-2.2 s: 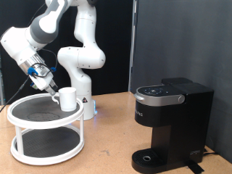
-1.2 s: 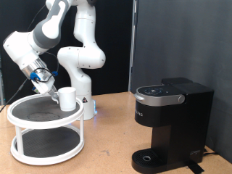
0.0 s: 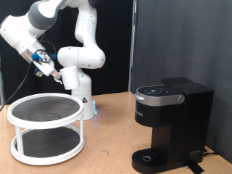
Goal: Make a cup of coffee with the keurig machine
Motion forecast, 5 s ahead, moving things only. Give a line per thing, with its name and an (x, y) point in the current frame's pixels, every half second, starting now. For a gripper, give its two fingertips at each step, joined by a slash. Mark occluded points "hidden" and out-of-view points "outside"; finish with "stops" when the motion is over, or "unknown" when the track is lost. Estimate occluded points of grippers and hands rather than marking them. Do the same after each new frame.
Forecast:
white mug: (69, 78) (79, 81) (93, 86) (110, 92) (113, 100) (114, 110) (115, 122) (123, 126) (131, 130) (138, 133) (142, 137)
gripper: (59, 79)/(59, 79) (67, 79)/(67, 79) (83, 85)/(83, 85) (100, 89)/(100, 89) (104, 93)/(104, 93) (103, 106)/(103, 106) (104, 118)/(104, 118) (108, 124)/(108, 124) (119, 126)/(119, 126) (128, 128)/(128, 128) (131, 131)/(131, 131)

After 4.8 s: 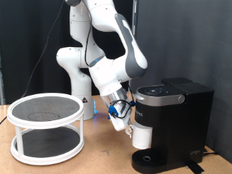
white mug: (141, 136) (143, 139) (145, 142) (146, 144) (148, 150) stops
gripper: (131, 130)/(131, 130) (131, 133)/(131, 133) (134, 137)/(134, 137) (135, 138)/(135, 138) (136, 138)/(135, 139) (134, 133)/(133, 140) (122, 125)/(122, 134) (122, 117)/(124, 126) (127, 102)/(130, 110) (128, 86)/(134, 93) (129, 74)/(136, 77)

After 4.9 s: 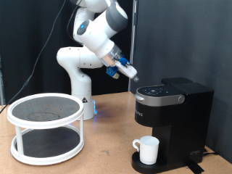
gripper: (129, 76)/(136, 81) (131, 62)/(138, 64) (137, 55)/(142, 55) (134, 53)/(142, 51) (134, 53)/(144, 52) (143, 54)/(156, 55) (149, 61)/(165, 63) (151, 69)/(161, 72) (151, 78)/(152, 79) (150, 86)/(150, 86) (153, 87)/(153, 87)

